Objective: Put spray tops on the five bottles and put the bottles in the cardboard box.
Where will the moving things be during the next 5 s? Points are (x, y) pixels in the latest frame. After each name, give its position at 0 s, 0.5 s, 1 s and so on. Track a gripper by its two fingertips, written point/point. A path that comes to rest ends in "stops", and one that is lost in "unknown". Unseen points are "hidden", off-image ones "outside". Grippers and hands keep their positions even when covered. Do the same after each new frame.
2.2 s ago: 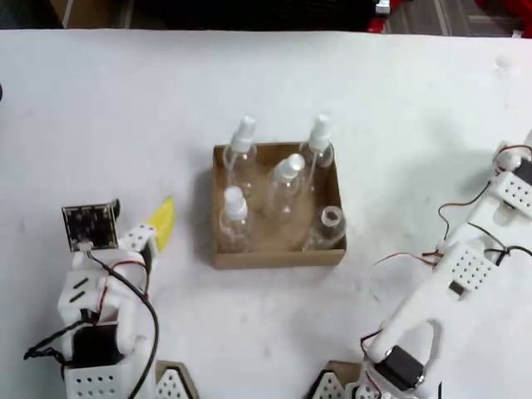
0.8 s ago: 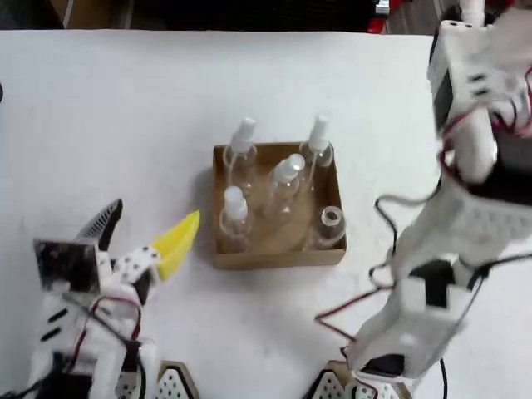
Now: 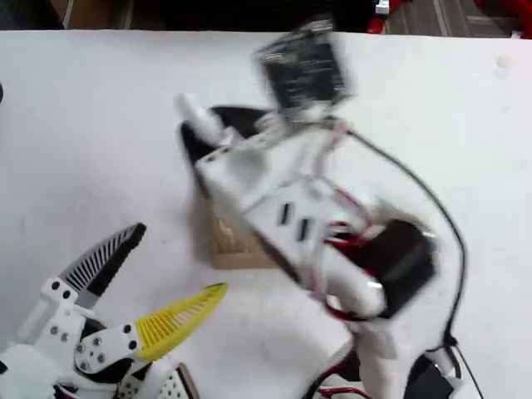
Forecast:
white spray top: (200, 121) (153, 159) (184, 190) (302, 91) (317, 112) (333, 134) (339, 147) (334, 160) hidden (334, 209) (334, 209)
left gripper: (144, 224)/(226, 284) (155, 202)/(234, 263) (148, 177)/(228, 206) (136, 204)/(221, 234) (123, 197)/(190, 211) (109, 189)/(158, 188) (104, 185)/(135, 177) (105, 185)/(135, 177) (105, 185)/(135, 177) (106, 180)/(115, 180) (102, 176)/(108, 178)
right gripper: (183, 124)/(209, 109) (137, 168)/(160, 148) (160, 197)/(190, 172) (278, 76)/(316, 63) (297, 102)/(330, 92) (315, 128)/(344, 121) (322, 142)/(349, 136) (319, 155)/(343, 152) (329, 171)/(372, 157) (355, 158)/(383, 151) (391, 149)/(408, 148)

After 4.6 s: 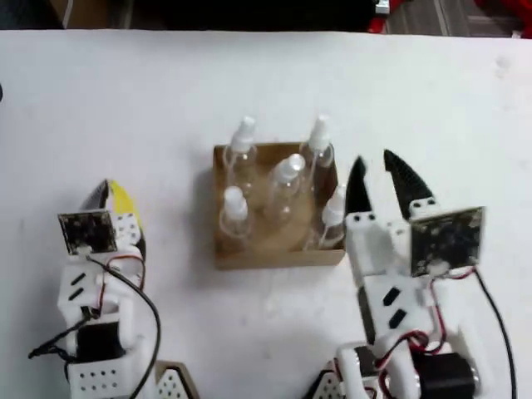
left gripper: (106, 180)/(111, 180) (101, 175)/(107, 177) (77, 186)/(84, 188) (66, 251)/(72, 254) (121, 217)/(127, 219) (131, 226)/(138, 227) (142, 244)/(148, 245) (147, 254)/(152, 255) (149, 260)/(155, 261) (149, 263)/(155, 264) (148, 265)/(154, 266)
right gripper: (360, 155)/(386, 150) (399, 148)/(413, 148) (436, 263)/(454, 258) outside (401, 294)/(417, 290) (452, 239)/(462, 242) (479, 257)/(483, 263) (464, 288)/(468, 293) (420, 291)/(426, 294) (400, 288)/(407, 290) (388, 285)/(395, 287)

